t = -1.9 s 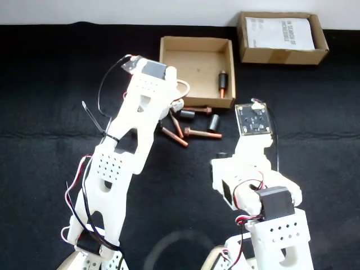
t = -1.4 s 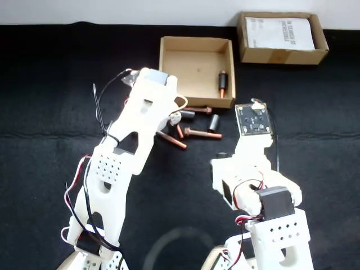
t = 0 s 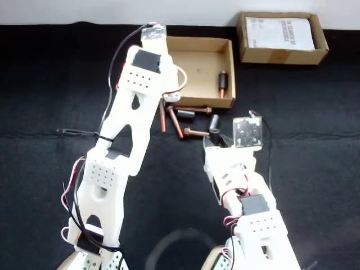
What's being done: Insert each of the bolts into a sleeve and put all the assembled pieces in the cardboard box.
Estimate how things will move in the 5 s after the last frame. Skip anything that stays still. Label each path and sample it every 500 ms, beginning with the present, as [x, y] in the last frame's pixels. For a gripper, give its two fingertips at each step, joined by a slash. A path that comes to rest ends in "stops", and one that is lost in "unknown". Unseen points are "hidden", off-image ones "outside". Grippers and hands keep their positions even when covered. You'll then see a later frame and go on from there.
copper bolt: [162, 113] [155, 113] hidden [143, 103] [168, 104] [187, 103] [193, 100] [200, 96] [201, 100] [199, 120] [202, 128]
black sleeve: [215, 137] [214, 127] [215, 121] [209, 122] [203, 123] [201, 123] [201, 124] [201, 125] [202, 126] stops
left gripper: [158, 102]/[165, 101] [150, 100]/[157, 100] [136, 106]/[144, 106] [133, 104]/[145, 104] [161, 99]/[174, 101] [181, 97]/[194, 100] [187, 94]/[200, 98] [192, 89]/[205, 94] [195, 94]/[208, 98] [181, 119]/[197, 121] [156, 135]/[173, 135]
right gripper: [205, 137]/[221, 135] [206, 125]/[220, 124] [206, 118]/[220, 118] [200, 119]/[215, 118] [195, 120]/[209, 119] [193, 120]/[207, 119] [193, 121]/[206, 120] [193, 123]/[205, 122] [193, 124]/[206, 123] [192, 126]/[206, 125] [194, 126]/[209, 126]

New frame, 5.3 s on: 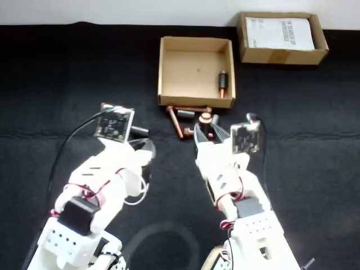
copper bolt: [205, 127] [201, 100] [195, 74] [190, 58] hidden hidden hidden [208, 85] stops
black sleeve: [205, 127] [201, 100] [195, 72] [190, 56] hidden hidden hidden hidden hidden [208, 83] [208, 83]
left gripper: [139, 141]/[150, 140] [123, 152]/[131, 151] [111, 159]/[119, 157] [109, 158]/[116, 156] [108, 158]/[115, 156] stops
right gripper: [197, 124]/[212, 124] [192, 97]/[207, 97] [187, 70]/[202, 70] [186, 59]/[199, 59] [193, 70]/[205, 69] [199, 81]/[211, 80] [200, 83]/[215, 81] [200, 76]/[216, 74] [213, 73]/[229, 73] [219, 110]/[236, 110] [215, 122]/[231, 122]

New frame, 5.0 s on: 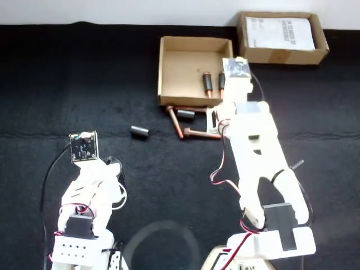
black sleeve: [214, 123] hidden hidden [217, 130] [211, 137] stops
copper bolt: [202, 133] [202, 133] [202, 133] [202, 135] [199, 141] stops
left gripper: [106, 159]/[113, 157] [106, 159]/[113, 157] [105, 159]/[112, 157] [105, 159]/[112, 157] [109, 159]/[121, 156] [111, 161]/[125, 159] [112, 165]/[127, 164] [112, 167]/[128, 167] stops
right gripper: [215, 122]/[231, 122] [211, 127]/[226, 127] [209, 123]/[223, 124] [213, 127]/[224, 129] [218, 118]/[231, 121] [216, 120]/[230, 125] [210, 131]/[224, 137] [205, 136]/[219, 145] [204, 136]/[217, 146] [203, 134]/[216, 145] [204, 133]/[215, 144]

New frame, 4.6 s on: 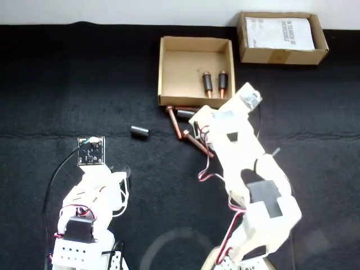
black sleeve: [209, 139] [210, 139] [214, 140] hidden hidden hidden hidden [245, 156] [246, 158] [248, 160] [249, 161]
left gripper: [112, 167]/[128, 167] [112, 167]/[128, 167] [112, 167]/[128, 167] [112, 168]/[128, 167] [113, 168]/[129, 167] [122, 164]/[138, 163] [136, 156]/[154, 156] [150, 148]/[169, 148] [163, 143]/[184, 143] [176, 138]/[197, 139] [186, 135]/[207, 136]
right gripper: [203, 134]/[215, 145] [205, 133]/[215, 143] [209, 136]/[218, 143] [215, 115]/[224, 123] [227, 115]/[237, 122] [232, 123]/[244, 129] [234, 136]/[247, 142] [237, 149]/[250, 154] [238, 155]/[252, 160] [240, 157]/[254, 163] [241, 159]/[255, 164]

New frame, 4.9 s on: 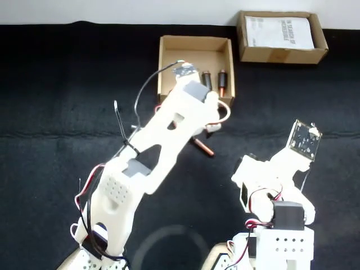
black sleeve: [249, 161] [249, 161] [249, 161] [250, 155] [243, 150] [234, 147] [228, 144] [227, 142] [224, 141] [221, 133] [217, 126]
copper bolt: [198, 142] [197, 143] [197, 143] [187, 143] [184, 129] [185, 100] [180, 69] [172, 51] [162, 68] [160, 77] [174, 77]
left gripper: [186, 135]/[208, 136] [186, 137]/[202, 137] [187, 140]/[197, 138] [181, 134]/[189, 133] [181, 117]/[188, 117] [181, 87]/[189, 87] [175, 55]/[184, 57] [167, 43]/[178, 47] [155, 62]/[167, 66] [152, 70]/[165, 73] [167, 69]/[182, 71]
right gripper: [241, 159]/[255, 164] [241, 159]/[255, 164] [241, 159]/[255, 164] [241, 152]/[256, 157] [234, 147]/[249, 152] [226, 145]/[241, 150] [219, 142]/[235, 147] [218, 141]/[234, 146] [215, 140]/[231, 144] [212, 132]/[228, 134] [208, 124]/[223, 124]

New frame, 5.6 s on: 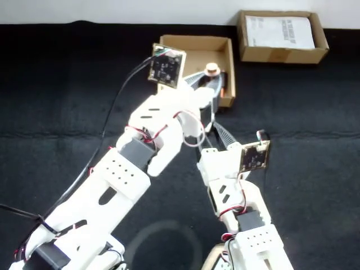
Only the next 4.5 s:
black sleeve: [210, 125] [211, 126] [212, 126] [212, 129] [212, 135] [212, 120] [210, 101] hidden hidden hidden
copper bolt: [211, 80] [211, 96] [211, 111] [211, 124] [212, 134] [212, 121] [207, 94] [200, 74] [193, 67] [193, 78]
left gripper: [205, 72]/[220, 75] [205, 90]/[219, 93] [205, 108]/[218, 111] [187, 117]/[204, 120] [142, 113]/[169, 115] [111, 126]/[140, 127] [105, 142]/[131, 141] [100, 141]/[124, 138] [103, 156]/[124, 154] [101, 157]/[120, 153]
right gripper: [200, 124]/[215, 122] [201, 124]/[216, 123] [202, 125]/[217, 125] [203, 128]/[218, 128] [203, 133]/[219, 136] [202, 119]/[219, 120] [198, 92]/[214, 94] [193, 71]/[206, 73] [188, 64]/[201, 66] [188, 76]/[200, 76]

